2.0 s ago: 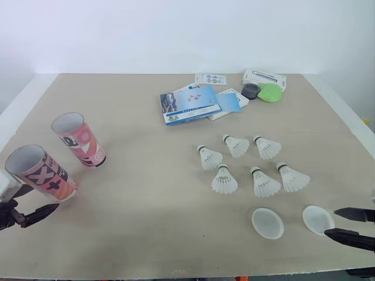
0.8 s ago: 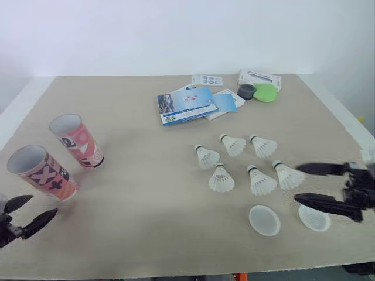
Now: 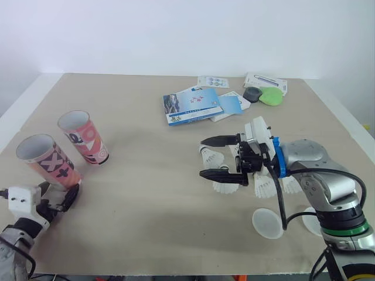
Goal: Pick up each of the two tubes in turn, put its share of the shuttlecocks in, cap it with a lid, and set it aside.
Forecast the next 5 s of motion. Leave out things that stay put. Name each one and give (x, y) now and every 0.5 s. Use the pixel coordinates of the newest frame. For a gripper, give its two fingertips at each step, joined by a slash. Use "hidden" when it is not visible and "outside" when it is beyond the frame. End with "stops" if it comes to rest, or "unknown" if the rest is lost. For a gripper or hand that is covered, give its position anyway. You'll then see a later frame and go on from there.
pink tube with dark X pattern: (50, 164) (53, 161) (54, 163) (71, 171) (109, 175) (122, 174) (123, 178) (128, 176) stops
white shuttlecock: (224, 180) (224, 180) (224, 180) (224, 180) (225, 179) (229, 179) (233, 176) (229, 164) (215, 147) (208, 148) (195, 153)
white shuttlecock: (210, 157) (210, 157) (210, 157) (210, 157) (210, 157) (210, 157) (203, 156) (183, 146) (176, 130) stops
left gripper: (50, 181)/(79, 183) (55, 172)/(84, 173) (55, 170)/(84, 172) (66, 176)/(90, 187) (97, 177)/(109, 197) (108, 177)/(115, 195) (108, 181)/(112, 200) (113, 179)/(117, 198) (114, 178)/(119, 197) stops
right gripper: (200, 142)/(199, 173) (199, 142)/(197, 172) (199, 146)/(197, 175) (210, 167)/(203, 196) (222, 184)/(207, 208) (227, 179)/(208, 194) (231, 179)/(214, 187) (229, 173)/(225, 174) (216, 159)/(214, 160) (210, 161)/(208, 162) (199, 165)/(196, 167)

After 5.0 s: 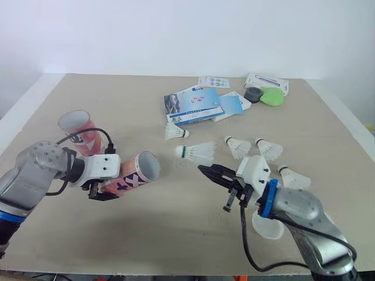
pink tube with dark X pattern: (129, 175) (134, 176) (130, 178) (125, 180) (120, 182) (119, 185) (120, 186) (123, 188) (125, 189) (125, 191) (125, 193)
white shuttlecock: (197, 153) (171, 163) (158, 166) (148, 169) hidden hidden hidden hidden hidden hidden hidden
white shuttlecock: (176, 132) (176, 132) (174, 132) (171, 132) (168, 132) hidden hidden hidden (163, 137) hidden hidden
round white plastic lid: (268, 223) (268, 223) (266, 223) (264, 222) (260, 220) hidden hidden hidden hidden hidden hidden
left gripper: (115, 178)/(120, 197) (120, 176)/(124, 195) (116, 178)/(121, 198) (112, 181)/(117, 200) (108, 185)/(113, 205) (107, 188)/(112, 208) (108, 188)/(113, 209) (110, 186)/(115, 209) (112, 185)/(117, 209) (112, 186)/(116, 210) (112, 188)/(116, 213)
right gripper: (200, 164)/(197, 167) (178, 170)/(176, 174) (164, 169)/(161, 175) (154, 161)/(150, 170) (165, 125)/(153, 146) (160, 114)/(142, 134) (158, 118)/(140, 134) (166, 122)/(149, 135) (173, 126)/(158, 137) (155, 121)/(134, 138) (151, 129)/(131, 147)

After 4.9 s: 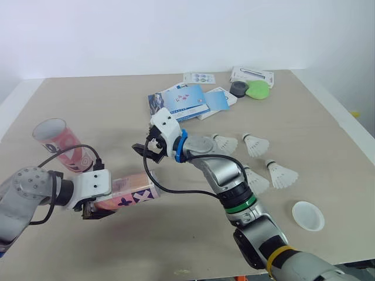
pink tube with dark X pattern: (125, 191) (128, 198) (127, 195) (127, 193) (129, 191) (129, 191) (132, 189) (143, 178) (151, 171) (154, 169) (155, 169)
white shuttlecock: hidden hidden hidden (186, 130) (188, 128) (184, 121) (185, 116) (175, 143) (170, 160) hidden hidden
left gripper: (112, 187)/(116, 211) (112, 192)/(118, 220) (112, 189)/(118, 217) (113, 186)/(119, 214) (115, 184)/(120, 212) (115, 184)/(120, 212) (118, 181)/(124, 210) (129, 173)/(137, 201) (137, 166)/(146, 194) (139, 165)/(149, 192) (140, 164)/(150, 191)
right gripper: (152, 128)/(131, 146) (149, 131)/(129, 148) (172, 132)/(154, 149) (189, 128)/(171, 143) (191, 122)/(174, 132) (184, 120)/(177, 122) (186, 121)/(183, 125) (181, 143)/(179, 154) (202, 144)/(192, 159) (242, 132)/(218, 146) (251, 153)/(225, 161)

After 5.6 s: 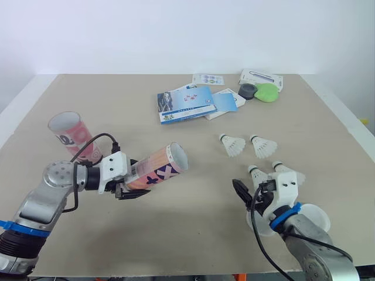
pink tube with dark X pattern: (156, 168) (156, 166) (157, 164) (160, 163) (171, 161) (173, 160) (179, 157) (185, 153) (184, 156) (182, 160) (181, 160)
white shuttlecock: (260, 181) (232, 166) (203, 152) (176, 154) (183, 152) hidden (190, 147) (189, 140) (185, 142) (183, 147) (181, 148)
round white plastic lid: (262, 221) (262, 221) (262, 221) (262, 221) (262, 221) (262, 221) (262, 221) (264, 221) (263, 220) (261, 216) (250, 196)
left gripper: (142, 163)/(151, 190) (142, 161)/(152, 189) (143, 159)/(152, 187) (145, 158)/(155, 186) (156, 156)/(166, 183) (163, 157)/(173, 184) (171, 156)/(181, 182) (180, 155)/(194, 178) (181, 158)/(198, 179) (178, 161)/(196, 181) (177, 160)/(195, 181)
right gripper: (261, 177)/(233, 179) (232, 168)/(216, 171) (203, 159)/(199, 162) (191, 140)/(191, 159) (185, 151)/(186, 156) (178, 149)/(179, 153) (182, 140)/(184, 144) (215, 135)/(216, 143) (247, 164)/(250, 186) (254, 194)/(258, 213) (244, 181)/(244, 188)

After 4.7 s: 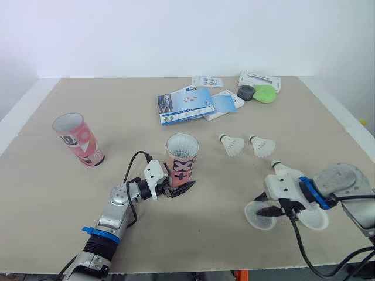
pink tube with dark X pattern: (182, 160) (180, 160) (182, 160) (182, 160) (182, 160) (183, 160) (183, 160) (183, 160) (180, 161) (176, 163) (172, 163)
round white plastic lid: (260, 215) (243, 183) (199, 137) (187, 141) (186, 144) (185, 146) (185, 147) (185, 148) (182, 149) (176, 149) (172, 150)
left gripper: (178, 160)/(196, 181) (176, 160)/(194, 180) (178, 160)/(195, 180) (178, 160)/(195, 180) (178, 160)/(195, 180) (178, 160)/(196, 180) (178, 160)/(196, 180) (178, 160)/(196, 180) (170, 163)/(185, 184) (156, 168)/(168, 190) (151, 170)/(159, 194)
right gripper: (253, 201)/(255, 213) (237, 169)/(237, 172) (193, 120)/(192, 124) (180, 125)/(180, 130) (178, 129)/(178, 134) (177, 132)/(177, 137) (175, 128)/(179, 143) (176, 134)/(180, 145) (186, 145)/(187, 156) (201, 154)/(200, 176) (202, 161)/(200, 189)

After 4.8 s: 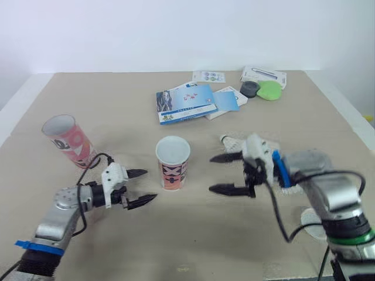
pink tube with dark X pattern: (173, 163) (170, 163) (168, 162) (173, 164) (291, 100) (328, 131) (364, 162) (362, 159) stops
round white plastic lid: (173, 150) (170, 150) (168, 149) (172, 150) (307, 77) hidden hidden hidden hidden hidden hidden
left gripper: (148, 171)/(158, 194) (155, 169)/(162, 193) (161, 167)/(167, 191) (149, 155)/(158, 179) (198, 117)/(211, 146) (212, 126)/(225, 155) (227, 135)/(240, 164) (173, 145)/(191, 164) (115, 159)/(141, 165) (78, 164)/(107, 161) (79, 155)/(105, 154)
right gripper: (210, 160)/(209, 188) (191, 162)/(187, 189) (173, 164)/(166, 190) (178, 166)/(170, 188) (281, 111)/(259, 122) (318, 138)/(296, 147) (356, 165)/(334, 171) (274, 144)/(255, 162) (208, 136)/(194, 162) (182, 142)/(173, 169) (179, 141)/(169, 168)

